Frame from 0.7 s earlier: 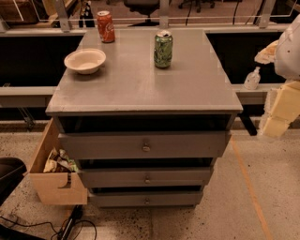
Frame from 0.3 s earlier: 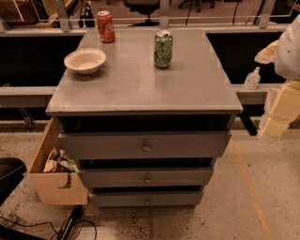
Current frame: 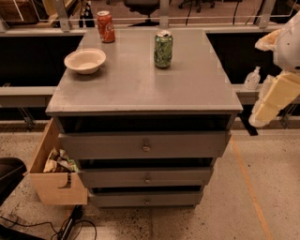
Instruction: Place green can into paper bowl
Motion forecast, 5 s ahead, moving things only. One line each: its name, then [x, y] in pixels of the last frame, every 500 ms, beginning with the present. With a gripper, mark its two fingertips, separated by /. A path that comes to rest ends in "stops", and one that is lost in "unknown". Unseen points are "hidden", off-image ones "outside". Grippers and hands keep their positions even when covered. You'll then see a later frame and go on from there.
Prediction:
robot gripper: [255, 122]/[257, 45] [240, 96]/[260, 26] [223, 70]/[258, 10] [211, 59]/[244, 18] [204, 57]/[238, 23] [194, 62]/[229, 31] [180, 66]/[215, 40] [172, 67]/[204, 44] [165, 63]/[195, 40] [160, 59]/[188, 35] [155, 56]/[180, 34]

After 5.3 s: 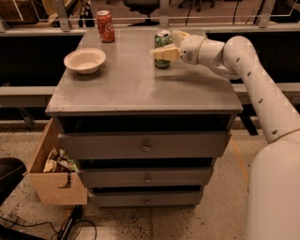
green can: [163, 49] [162, 49] [159, 50] [157, 48] [150, 42] [135, 37] [119, 32] [105, 30] [92, 34] [87, 40] [86, 47]
robot gripper: [152, 54]/[174, 33] [152, 49]/[162, 36] [152, 48]/[159, 37] [149, 46]/[156, 36] [143, 41]/[150, 30] [127, 35]/[134, 25] [111, 29]/[118, 19] [96, 26]/[103, 17] [83, 30]/[91, 21] [78, 36]/[86, 27] [77, 45]/[85, 35]

